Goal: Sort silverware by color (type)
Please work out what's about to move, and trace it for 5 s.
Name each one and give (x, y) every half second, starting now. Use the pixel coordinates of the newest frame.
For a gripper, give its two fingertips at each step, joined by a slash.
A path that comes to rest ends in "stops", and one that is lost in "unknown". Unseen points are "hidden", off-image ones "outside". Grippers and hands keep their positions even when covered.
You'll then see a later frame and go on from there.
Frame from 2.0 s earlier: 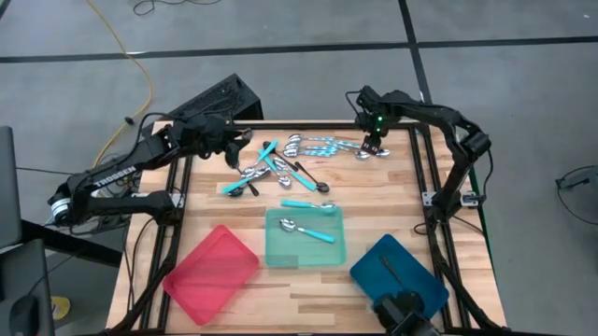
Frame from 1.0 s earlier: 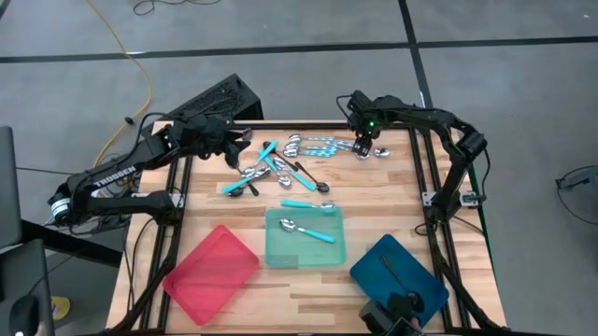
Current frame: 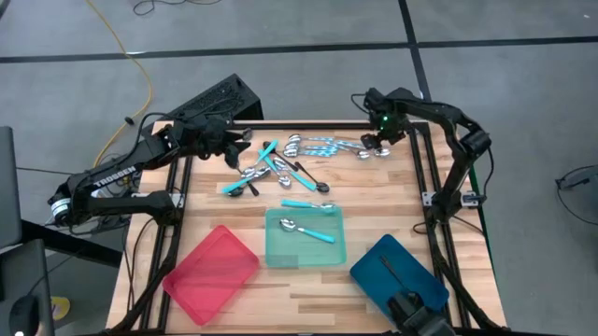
robot's left gripper: (244, 136)/(250, 143) (244, 137)/(250, 144) (243, 137)/(250, 144) (243, 137)/(250, 144) (243, 137)/(250, 144) (259, 131)/(265, 137) (303, 121)/(307, 130) (311, 137)/(315, 146) (310, 139)/(314, 149) (308, 149)/(312, 158) (305, 139)/(309, 148)
robot's right gripper: (379, 151)/(393, 146) (383, 155)/(397, 153) (380, 154)/(394, 153) (380, 152)/(394, 153) (377, 153)/(391, 154) (378, 130)/(392, 130) (378, 127)/(391, 123) (371, 136)/(383, 130) (369, 137)/(382, 132) (366, 143)/(378, 136) (371, 135)/(383, 132)

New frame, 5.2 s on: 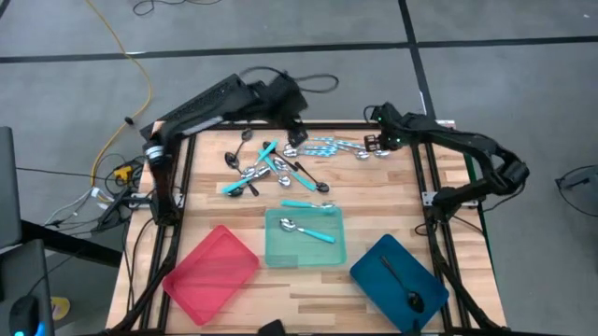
blue checkered handle spoon: (362, 147) (361, 146) (361, 146) (361, 146) (360, 146) (359, 154) (357, 178) (357, 178) (357, 178) (357, 178) (359, 171)
blue checkered handle spoon: (349, 150) (344, 148) (338, 147) (330, 147) (330, 147) (330, 151) (327, 165) stops
robot's left gripper: (299, 118)/(305, 128) (277, 91)/(286, 101) (271, 100)/(278, 111) (273, 102)/(279, 113) (273, 102)/(279, 113) (273, 104)/(279, 116) (272, 108)/(278, 120) (272, 104)/(276, 117) (264, 90)/(268, 103) (253, 85)/(258, 99) (219, 92)/(223, 105)
robot's right gripper: (382, 146)/(383, 146) (393, 157)/(393, 157) (362, 163)/(363, 163) (359, 135)/(359, 135) (356, 137)/(356, 137) (349, 157)/(349, 157) (341, 161)/(342, 160) (344, 169)/(350, 161) (352, 180)/(360, 169) (358, 182)/(364, 175) (363, 178)/(363, 177)

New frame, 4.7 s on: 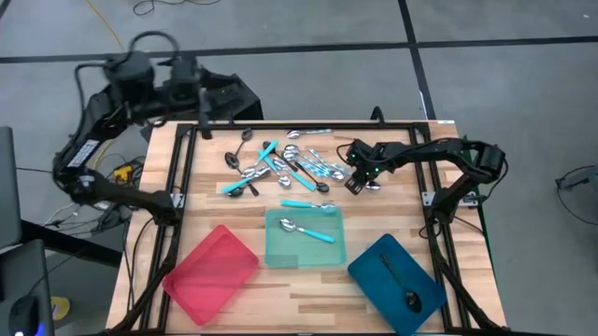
blue checkered handle spoon: (357, 178) (360, 166) (326, 174) (284, 188) (241, 202) (215, 234) (212, 251) (216, 261) (223, 263) stops
robot's left gripper: (237, 80)/(241, 95) (219, 107)/(223, 119) (225, 129)/(227, 138) (220, 126)/(222, 135) (221, 129)/(223, 137) (220, 128)/(222, 134) stops
robot's right gripper: (360, 180)/(363, 177) (361, 170)/(362, 169) (322, 164)/(322, 164) (285, 193)/(286, 192) (243, 209)/(244, 208) (217, 242)/(217, 240) (219, 265)/(219, 263) (222, 266)/(222, 265) (227, 268)/(226, 265) stops

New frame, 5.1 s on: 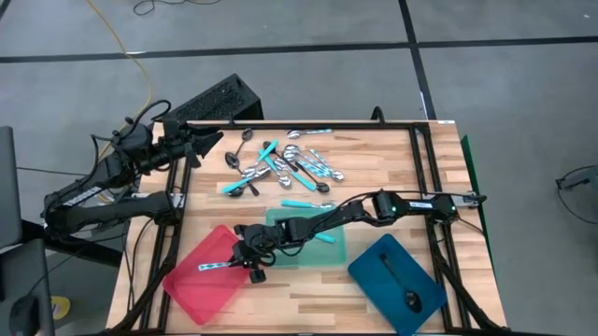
blue checkered handle spoon: (309, 133) (309, 133) (309, 133) (309, 133) (309, 133) (309, 133) (309, 133) (309, 133) (311, 139) (315, 149) (316, 151)
robot's left gripper: (220, 127)/(222, 132) (220, 127)/(222, 132) (220, 128)/(222, 132) (220, 130)/(223, 134) (232, 134)/(238, 138) (281, 128)/(281, 128) (301, 130)/(301, 130) (295, 129)/(295, 129) (299, 140)/(299, 140) (311, 146)/(311, 146) (269, 65)/(269, 65)
robot's right gripper: (230, 268)/(228, 264) (231, 268)/(228, 258) (242, 170)/(244, 161) (301, 129)/(303, 119) (316, 118)/(320, 110) (340, 94)/(340, 94) (351, 86)/(353, 84) (351, 91)/(353, 89) (350, 92)/(352, 90) (348, 108)/(349, 106) (324, 126)/(325, 123)

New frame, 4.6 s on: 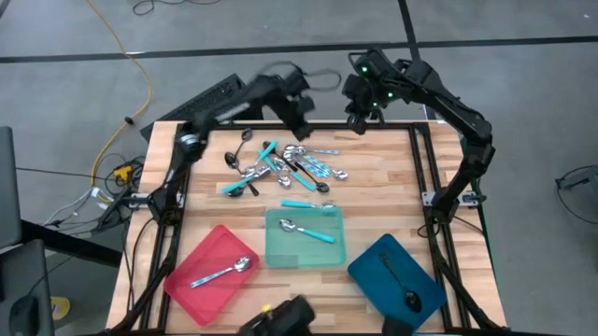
blue checkered handle spoon: (316, 151) (316, 151) (316, 151) (316, 151) (316, 151) (316, 151) (316, 150) (316, 148) (318, 142) (309, 132) (282, 141)
robot's left gripper: (309, 137)/(309, 137) (254, 57)/(254, 57) (182, 53)/(182, 53) (214, 112)/(214, 112) (228, 124)/(230, 127) (227, 124)/(231, 127) (227, 125)/(231, 128) (222, 124)/(225, 128) (215, 139)/(217, 142) (216, 151)/(218, 153) (221, 159)/(223, 162)
robot's right gripper: (345, 113)/(346, 111) (323, 130)/(324, 128) (320, 142)/(323, 132) (315, 149)/(318, 138) (319, 156)/(322, 146) (325, 156)/(328, 146) (327, 155)/(329, 150) (328, 154)/(329, 153) (328, 149)/(329, 148) (317, 143)/(318, 142) (284, 159)/(285, 158)

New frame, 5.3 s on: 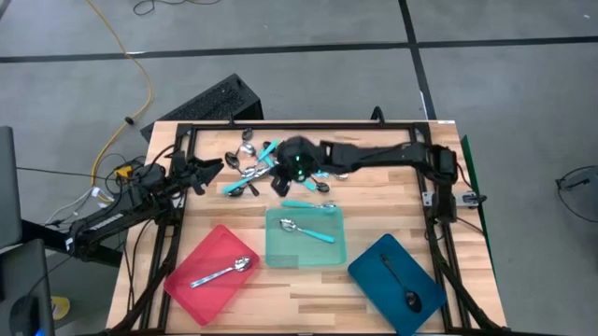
blue checkered handle spoon: (263, 159) (246, 191) (233, 225) (214, 255) (212, 262) (217, 271) (223, 277) stops
robot's right gripper: (268, 174)/(269, 172) (248, 197)/(248, 195) (233, 232)/(233, 229) (217, 262)/(216, 260) (220, 264)/(219, 261) (226, 268)/(225, 266) (233, 275)/(231, 273) (235, 274)/(234, 272) (237, 272)/(235, 270) (237, 272)/(234, 268) (234, 268)/(230, 260)

